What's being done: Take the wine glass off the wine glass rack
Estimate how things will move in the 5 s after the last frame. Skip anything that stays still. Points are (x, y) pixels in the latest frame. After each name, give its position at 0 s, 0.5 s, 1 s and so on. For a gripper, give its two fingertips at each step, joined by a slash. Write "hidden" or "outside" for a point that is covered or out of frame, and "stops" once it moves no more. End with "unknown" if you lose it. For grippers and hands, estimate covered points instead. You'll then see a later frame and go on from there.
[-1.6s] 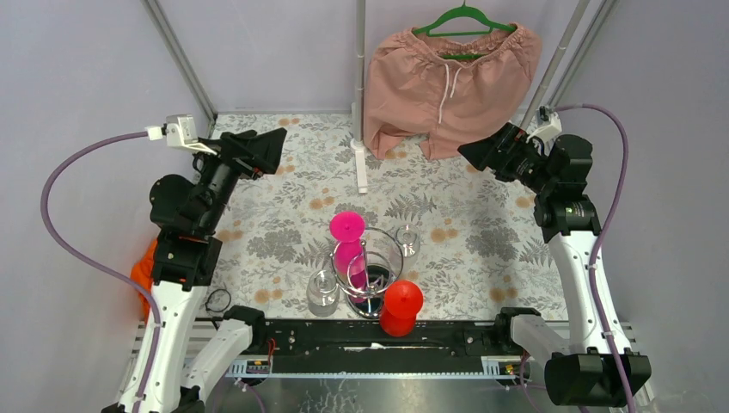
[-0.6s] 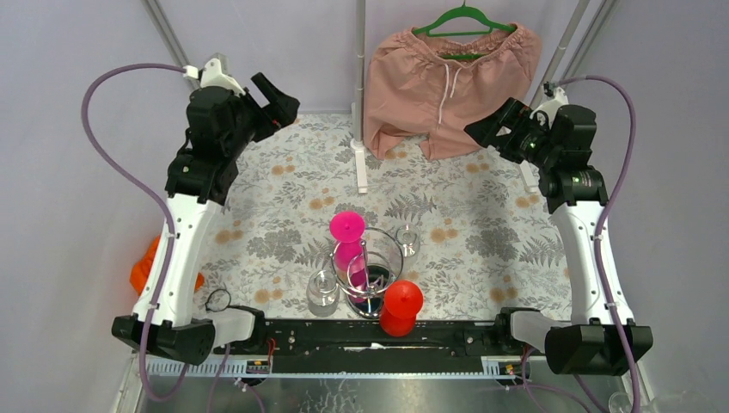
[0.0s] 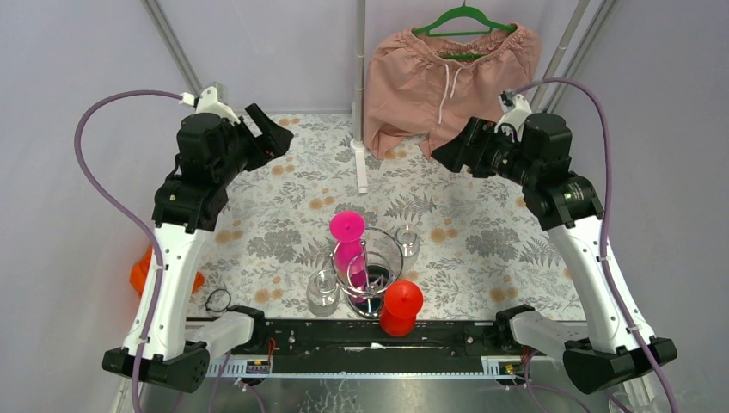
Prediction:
robot's left gripper: (266, 146)/(292, 133) (290, 188)/(310, 180) (302, 229)/(316, 227) (311, 251)/(323, 250) (317, 251)/(326, 250) (323, 242)/(333, 240) (333, 241)/(344, 242) (303, 222)/(325, 220) (259, 179)/(290, 167) (247, 167)/(279, 153) (251, 173)/(283, 160)
robot's right gripper: (434, 153)/(457, 155) (444, 192)/(460, 192) (440, 232)/(452, 233) (435, 247)/(443, 249) (431, 251)/(438, 254) (428, 241)/(436, 244) (423, 242)/(432, 244) (423, 217)/(436, 217) (390, 197)/(407, 192) (358, 233)/(376, 221) (355, 247)/(368, 237)

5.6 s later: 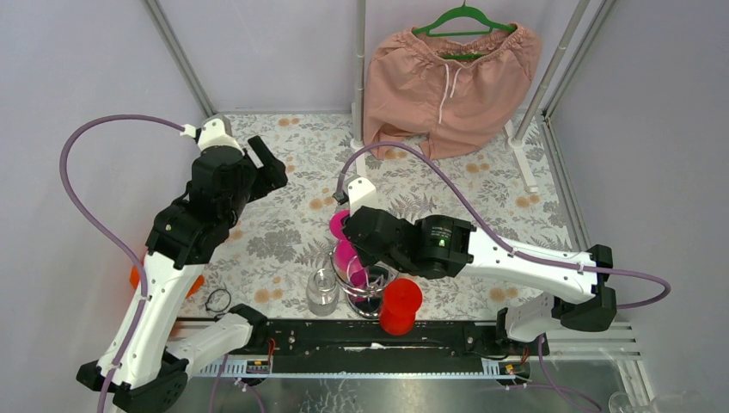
chrome wire glass rack: (366, 270) (367, 264) (370, 250) (374, 231) (375, 216) (374, 203) stops
pink wine glass: (347, 242) (352, 234) (358, 219) (361, 202) (363, 186) (360, 172) stops
red wine glass: (400, 307) (398, 302) (398, 288) (402, 266) (403, 249) (401, 229) (403, 225) stops
clear wine glass: (322, 292) (322, 278) (326, 261) (332, 242) (334, 226) (334, 212) stops
robot's left gripper: (254, 176)/(283, 164) (257, 173)/(286, 162) (264, 164)/(293, 153) (262, 158)/(294, 147) (262, 157)/(294, 145) (264, 160)/(296, 148) (267, 162)/(298, 151) (277, 162)/(307, 153) (288, 153)/(311, 140) (297, 143)/(303, 127) (305, 150)/(305, 135)
robot's right gripper: (354, 242)/(358, 239) (360, 229)/(364, 226) (362, 218)/(366, 215) (371, 194)/(376, 192) (373, 175)/(377, 173) (370, 159)/(374, 158) (372, 157)/(377, 155) (375, 144)/(398, 140) (435, 146)/(455, 149) (447, 144)/(460, 150) (428, 147)/(437, 152)

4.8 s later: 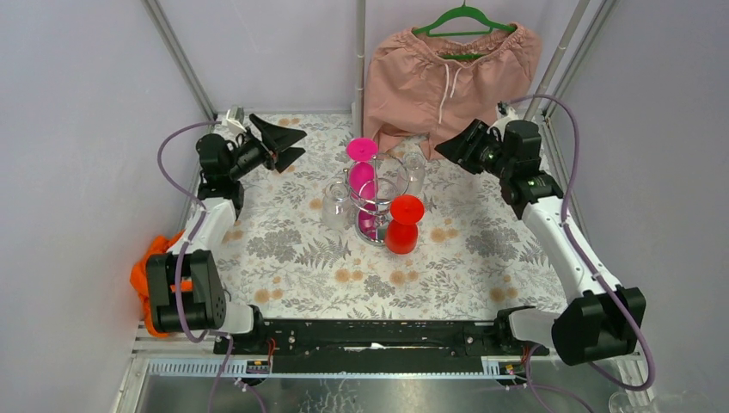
robot's left gripper: (303, 146)/(304, 130) (302, 151)/(305, 137) (300, 155)/(305, 141) stops
robot's right gripper: (438, 147)/(447, 153) (425, 148)/(432, 153) (421, 153)/(427, 157) (420, 155)/(423, 158) (419, 155)/(421, 156) (418, 152)/(419, 153) (418, 152)/(418, 153) (418, 153)/(419, 154) (420, 154)/(420, 155) (420, 152)/(421, 153) (422, 145)/(423, 146)

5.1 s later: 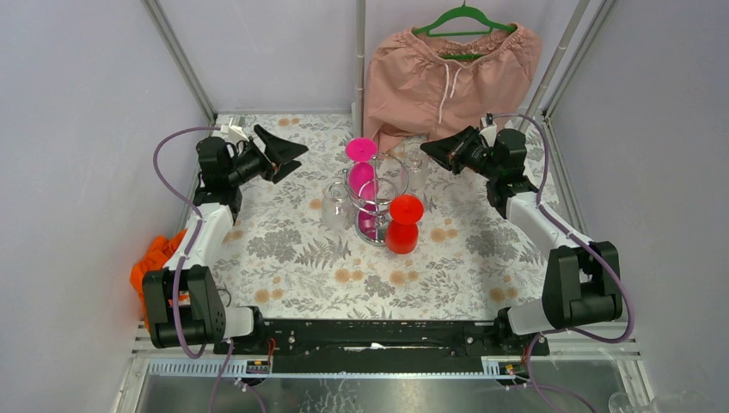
clear wine glass: (416, 169) (422, 158) (430, 144) (427, 123) (424, 107) (403, 107) (390, 105) (383, 108) (368, 116) (360, 119) (354, 124)
robot's left gripper: (300, 160)/(306, 146) (300, 160)/(307, 146) (300, 161)/(307, 146) (300, 143)/(304, 129) (315, 110)/(317, 103) (359, 107)/(359, 106) (372, 113)/(368, 114) (373, 118)/(365, 122) (372, 123)/(366, 126) (363, 127)/(361, 129) (360, 130)/(359, 132)
robot's right gripper: (424, 145)/(424, 146) (431, 143)/(431, 144) (440, 124)/(440, 125) (441, 101)/(441, 102) (441, 86)/(440, 87) (421, 85)/(421, 86) (411, 84)/(410, 84) (409, 87)/(407, 88) (395, 100)/(394, 100) (389, 105)/(388, 106) (390, 107)/(376, 113)

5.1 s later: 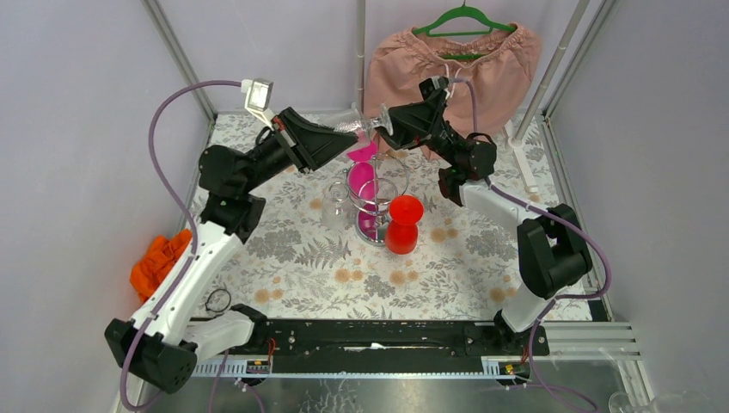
clear wine glass: (353, 126) (337, 119) (336, 147) (399, 180) hidden hidden hidden hidden hidden hidden (418, 280)
robot's left gripper: (357, 131)/(357, 132) (325, 103)/(327, 103) (328, 150)/(331, 150) (413, 196)/(416, 198) (450, 248)/(453, 252) (436, 287)/(439, 290) (429, 293)/(431, 296) (427, 292)/(430, 295) (425, 290)/(428, 293) (424, 288)/(428, 293) (418, 283)/(428, 295)
robot's right gripper: (388, 109)/(371, 119) (393, 118)/(377, 129) (445, 122)/(435, 123) (529, 131)/(541, 136) (593, 155)/(612, 166) (584, 163)/(604, 174) (588, 169)/(609, 180) (583, 171)/(604, 182) (578, 171)/(600, 182) stops

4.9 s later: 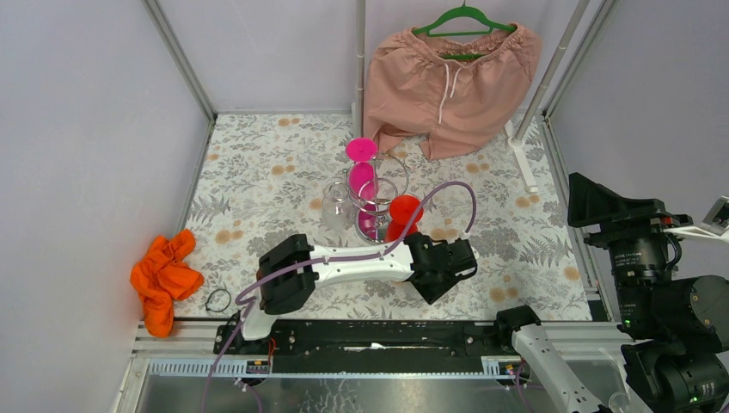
robot's left gripper: (418, 284)/(428, 296) (430, 280)/(440, 293) (428, 240)/(441, 250) (334, 148)/(352, 147) (323, 115)/(332, 110) (316, 141)/(323, 136) (316, 145)/(323, 140) stops
robot's right gripper: (575, 170)/(597, 181) (574, 169)/(596, 180) (559, 168)/(580, 179) (486, 168)/(505, 176) (449, 175)/(464, 182) (433, 195)/(444, 202) (425, 195)/(431, 201) (417, 201)/(422, 205) (415, 207)/(417, 209) stops

